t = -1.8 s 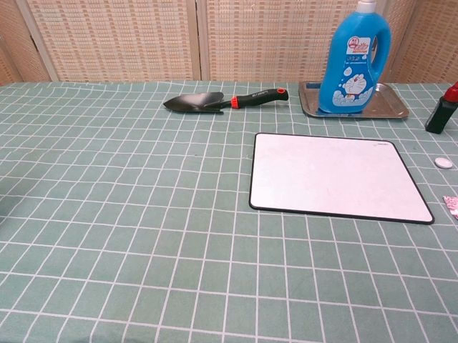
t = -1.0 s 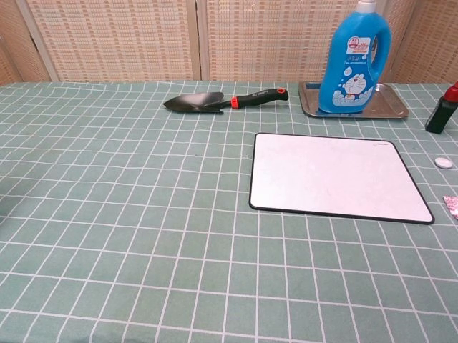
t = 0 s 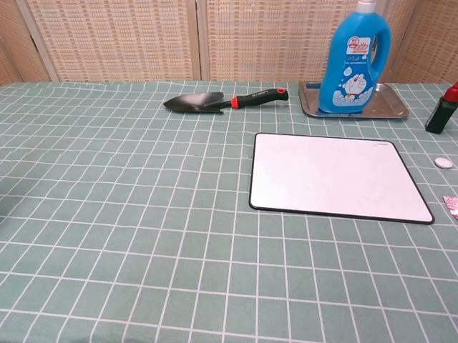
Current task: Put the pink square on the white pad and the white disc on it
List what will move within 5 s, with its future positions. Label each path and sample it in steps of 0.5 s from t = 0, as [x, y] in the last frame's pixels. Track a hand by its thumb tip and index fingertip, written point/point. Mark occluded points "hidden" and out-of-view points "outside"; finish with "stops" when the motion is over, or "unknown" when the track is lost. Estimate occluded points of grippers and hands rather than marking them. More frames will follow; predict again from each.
pink patterned card: [457, 209] [457, 209] [457, 209] [457, 209] [457, 209] [457, 209] [457, 208] [457, 196] [406, 145] [348, 150] [337, 166]
robot hand: outside outside outside outside outside outside outside outside [408, 149]/[394, 121] [361, 164]/[350, 140] [351, 174]/[336, 142]

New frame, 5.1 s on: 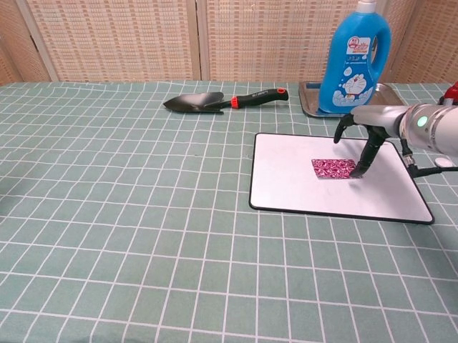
robot hand: [351, 175]/[336, 141] [443, 160]/[427, 129] outside [454, 165]/[449, 143] [454, 166]/[449, 144] [449, 171]/[446, 149] [447, 169]/[443, 149] [445, 170]/[441, 151] [443, 172]/[441, 154] stops

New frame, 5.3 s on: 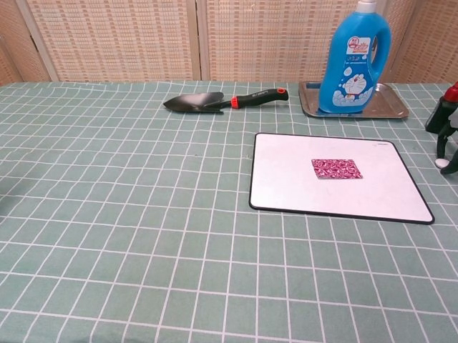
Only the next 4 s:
white disc: [444, 164] [442, 164] [425, 158] [383, 153] [346, 163] [344, 167] stops
robot hand: [442, 171]/[441, 157] [441, 169]/[439, 158] [425, 163]/[422, 152] [382, 159]/[378, 146] [346, 169]/[341, 156] [349, 169]/[335, 139] [351, 169]/[330, 127] outside outside

